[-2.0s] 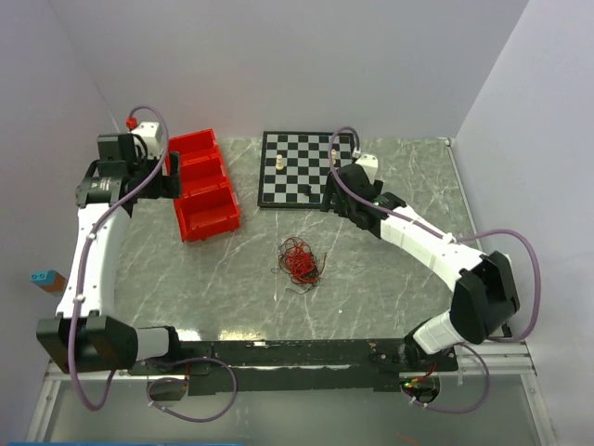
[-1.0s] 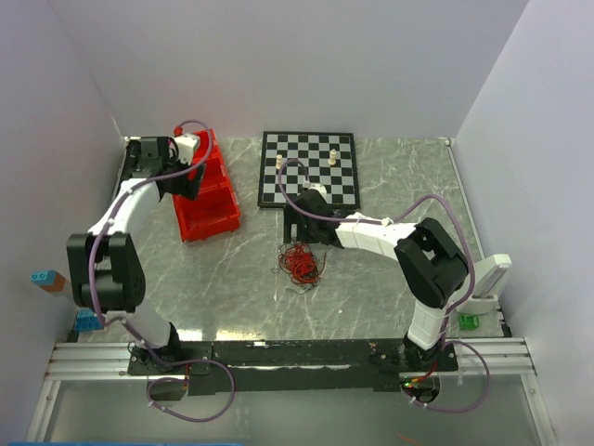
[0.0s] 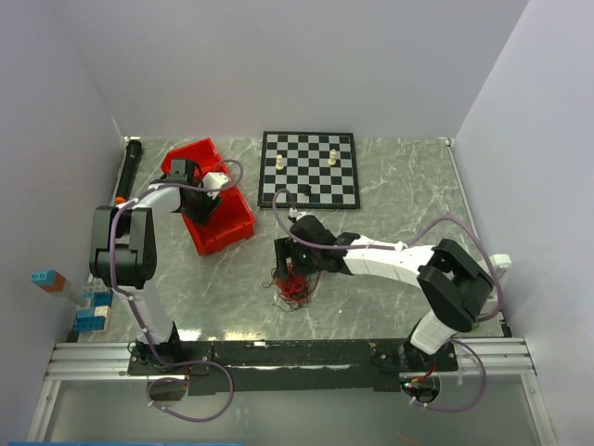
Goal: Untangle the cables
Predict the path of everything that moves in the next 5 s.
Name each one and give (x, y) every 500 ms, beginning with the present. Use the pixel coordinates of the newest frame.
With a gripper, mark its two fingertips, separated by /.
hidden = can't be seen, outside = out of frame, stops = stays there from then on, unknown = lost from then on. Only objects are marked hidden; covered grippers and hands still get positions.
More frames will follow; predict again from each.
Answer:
red three-compartment bin: (208, 196) (226, 210) (226, 213) (228, 214) (249, 222) (271, 230) (282, 230) (291, 229) stops
red and black cable tangle: (294, 282) (291, 288) (291, 288) (291, 288) (299, 292) (306, 295) (307, 295) (307, 295) (291, 301) (284, 303) (284, 303)
thin black cable: (291, 283) (289, 288) (289, 288) (289, 288) (297, 291) (304, 294) (305, 295) (305, 295) (289, 300) (282, 302) (282, 302)
robot's left gripper: (199, 214)/(209, 223) (229, 229)/(244, 245) (192, 184)/(216, 193) (179, 193)/(204, 203) (182, 209)/(205, 221) (184, 218)/(206, 232) (195, 225)/(216, 242) (203, 212)/(225, 233) (196, 209)/(221, 226) (209, 207)/(233, 227) (243, 239)/(257, 264)
robot's right gripper: (277, 274)/(302, 269) (288, 293)/(312, 285) (273, 241)/(300, 237) (266, 238)/(287, 237) (295, 232)/(305, 233) (334, 237)/(348, 239) (350, 228)/(375, 236) (321, 278)/(342, 277) (293, 298)/(307, 294) (298, 284)/(313, 279) (309, 291)/(316, 290)

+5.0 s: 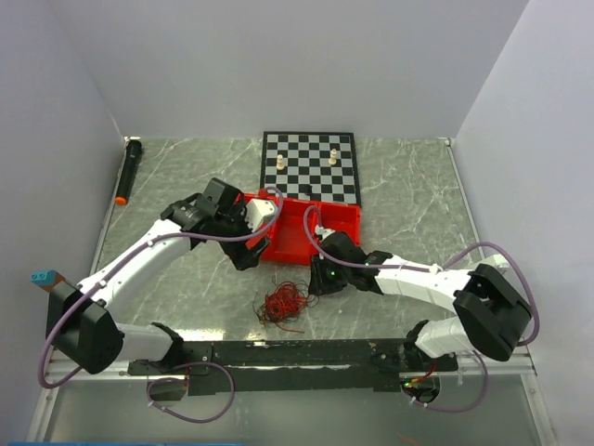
red and black cable tangle: (284, 303) (284, 303) (288, 303) (291, 303) (294, 303) (297, 303) (300, 304) (302, 305) (302, 302) (302, 295) (302, 291)
thin black cable: (282, 302) (282, 302) (286, 302) (289, 302) (290, 301) (293, 301) (295, 303) (297, 304) (294, 300) (278, 280) (252, 241)
robot's left gripper: (243, 239)/(257, 264) (253, 248)/(266, 274) (273, 265)/(281, 289) (282, 279)/(286, 296) (275, 290)/(275, 290) (256, 270)/(260, 284) (270, 302)/(270, 318) (274, 304)/(274, 312) (267, 307)/(267, 307) (242, 262)/(242, 262) (204, 186)/(204, 186)
robot's right gripper: (309, 291)/(316, 290) (309, 290)/(309, 290) (315, 285)/(315, 285) (318, 290)/(318, 290) (322, 288)/(322, 288) (328, 293)/(328, 293) (335, 298)/(335, 298) (334, 300)/(334, 300) (334, 299)/(334, 299) (343, 299)/(343, 299) (353, 303)/(353, 303)

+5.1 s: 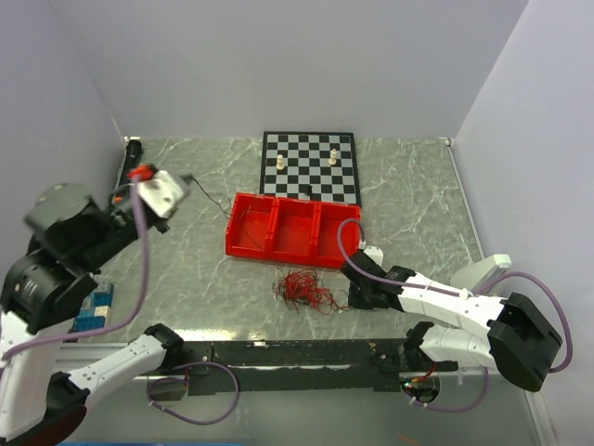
red and black cable tangle: (303, 291) (296, 288) (285, 283) (293, 289) (279, 292) (274, 294) (274, 294) (277, 298) (292, 310) (312, 322) (316, 323)
thin black cable: (247, 234) (195, 187) (130, 157) (133, 153) (201, 182) (213, 191) (204, 186) (171, 166) (131, 144) (143, 148) (139, 160)
robot's left gripper: (195, 176)/(195, 176) (121, 94)/(121, 94) outside outside (187, 125)/(187, 125) (176, 117)/(176, 117) (172, 115)/(172, 115) (107, 64)/(107, 64) outside outside outside
robot's right gripper: (353, 303)/(353, 303) (353, 303)/(353, 303) (353, 303)/(353, 303) (355, 302)/(355, 302) (335, 287)/(353, 286) (269, 282)/(282, 268) (235, 283)/(245, 266) (230, 284)/(237, 277) (254, 304)/(265, 295) (279, 313)/(294, 303) (286, 310)/(304, 299)

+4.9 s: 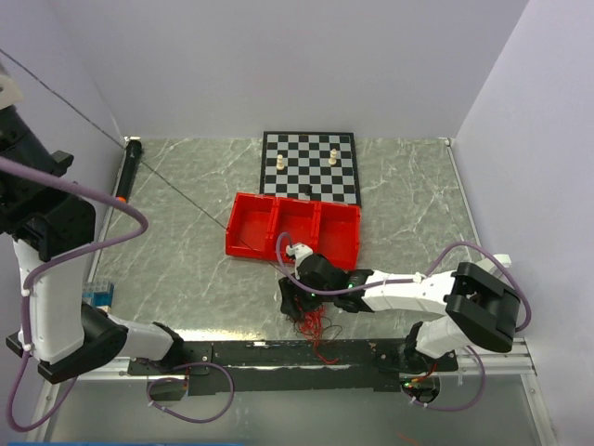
red and black cable tangle: (314, 322) (322, 326) (328, 328) (328, 327) (329, 324) (330, 320) (326, 316) (318, 308) (311, 302) (304, 297) (306, 301)
thin black cable: (139, 160) hidden (255, 312) (257, 312) (259, 312) (261, 311) (261, 309) (258, 307) (255, 306) (253, 305) (244, 286)
robot's left gripper: outside outside (92, 36)/(112, 44) (270, 233)/(277, 262) (292, 283)/(293, 310) (301, 284)/(305, 310) (304, 291)/(304, 291) (299, 287)/(299, 287) (301, 283)/(301, 283) (296, 280)/(296, 280) (277, 238)/(277, 238)
robot's right gripper: (283, 309)/(300, 299) (297, 310)/(316, 301) (301, 306)/(318, 295) (299, 301)/(312, 293) (305, 293)/(310, 290) (315, 295)/(322, 292) (315, 299)/(330, 292) (305, 294)/(319, 286) (298, 284)/(311, 276) (291, 279)/(302, 273) (301, 297)/(315, 290)

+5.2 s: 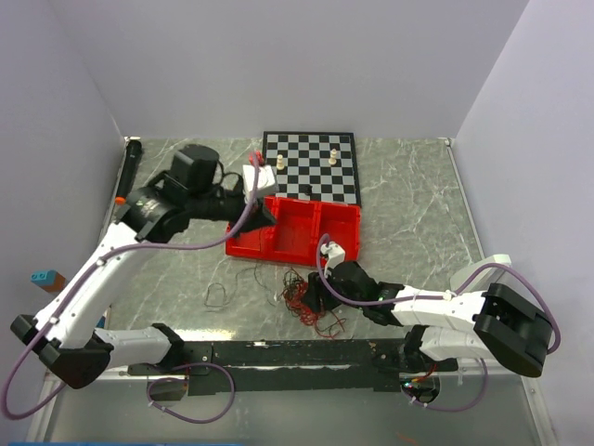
red and black cable tangle: (306, 303) (309, 306) (311, 308) (316, 309) stops
thin black cable: (241, 280) (217, 228) (216, 243) (243, 274) (243, 277) (243, 279) (243, 279) (235, 266) (225, 240) (228, 231) (227, 234)
robot's left gripper: (276, 223)/(276, 223) (229, 115)/(229, 115) outside/(200, 0) (224, 51)/(235, 62) (243, 238)/(245, 265) (237, 255)/(236, 277) (233, 264)/(232, 273) (245, 234)/(245, 234) (233, 139)/(233, 139) (209, 112)/(209, 112) (179, 141)/(179, 141)
robot's right gripper: (303, 299)/(317, 292) (307, 306)/(319, 301) (309, 308)/(320, 304) (312, 309)/(324, 305) (313, 308)/(327, 303) stops

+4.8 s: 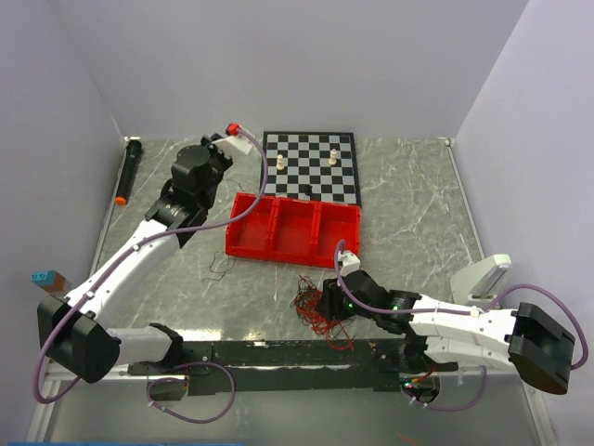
thin black cable: (226, 235) (227, 232) (226, 243) (226, 247) stops
robot's left gripper: (207, 141)/(207, 141) (171, 144)/(171, 144) (187, 175)/(187, 175) (206, 198)/(206, 198) (203, 192)/(203, 192) (217, 194)/(217, 194) (244, 192)/(244, 192) (231, 182)/(257, 194) (148, 178)/(180, 184) (187, 232)/(206, 248) (211, 242)/(223, 263)
robot's right gripper: (317, 308)/(328, 304) (316, 309)/(329, 305) (302, 287)/(323, 277) (295, 247)/(316, 244) (273, 206)/(292, 207) (267, 202)/(280, 204) (266, 211)/(272, 211) (267, 206)/(271, 206) (258, 210)/(262, 209) (248, 215)/(253, 214) (250, 229)/(253, 229)

